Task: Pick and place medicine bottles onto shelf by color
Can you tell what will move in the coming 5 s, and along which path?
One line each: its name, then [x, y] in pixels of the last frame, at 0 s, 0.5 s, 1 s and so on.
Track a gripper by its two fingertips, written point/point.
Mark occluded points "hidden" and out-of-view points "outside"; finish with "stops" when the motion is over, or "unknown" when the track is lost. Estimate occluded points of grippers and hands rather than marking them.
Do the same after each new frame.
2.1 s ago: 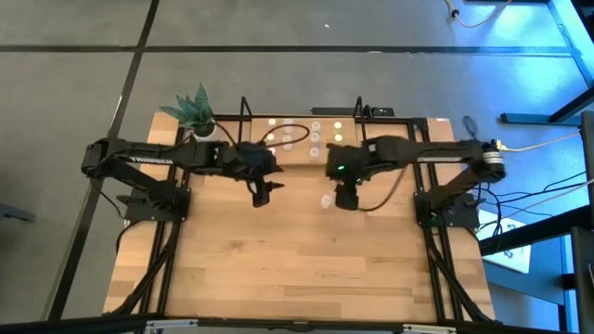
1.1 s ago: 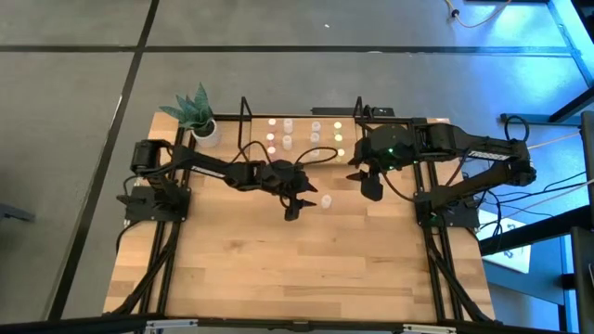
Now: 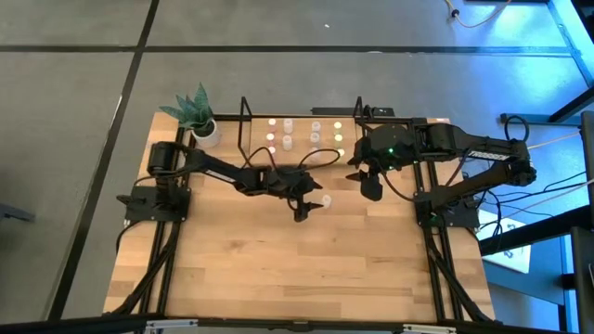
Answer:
robot's left gripper: [322, 189]/[323, 206] [330, 193]/[331, 210] [327, 192]/[329, 208] [328, 194]/[329, 205] [327, 194]/[328, 200] [311, 172]/[314, 179] [290, 154]/[295, 158] [288, 149]/[294, 153] stops

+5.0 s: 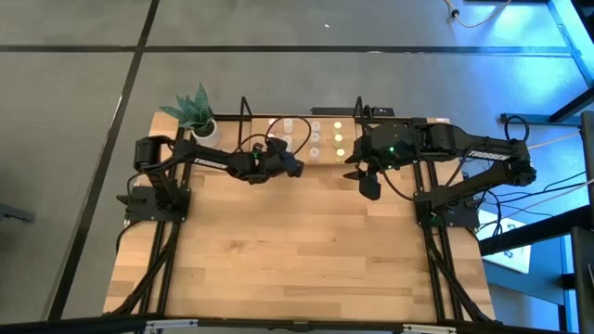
robot's left gripper: [285, 150]/[291, 152] [283, 149]/[293, 154] [282, 147]/[294, 153] [282, 139]/[293, 148] [273, 166]/[276, 181] [265, 177]/[268, 191] [234, 170]/[234, 172] [208, 159]/[208, 159] [205, 159]/[205, 159] [217, 165]/[217, 165] [233, 176]/[233, 177]
robot's right gripper: [343, 176]/[345, 163] [343, 176]/[345, 163] [343, 176]/[345, 163] [343, 176]/[345, 163] [343, 176]/[345, 163] [335, 172]/[337, 158] [356, 159]/[356, 158] [382, 162]/[382, 162] [400, 165]/[400, 165] [401, 165]/[401, 165] [381, 176]/[381, 176]

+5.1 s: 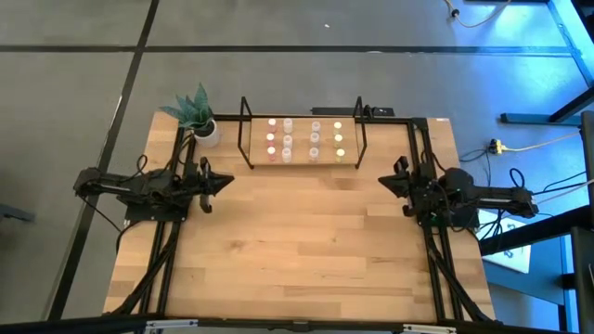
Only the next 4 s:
robot's right gripper: [379, 179]/[379, 179] [372, 188]/[372, 188] stops

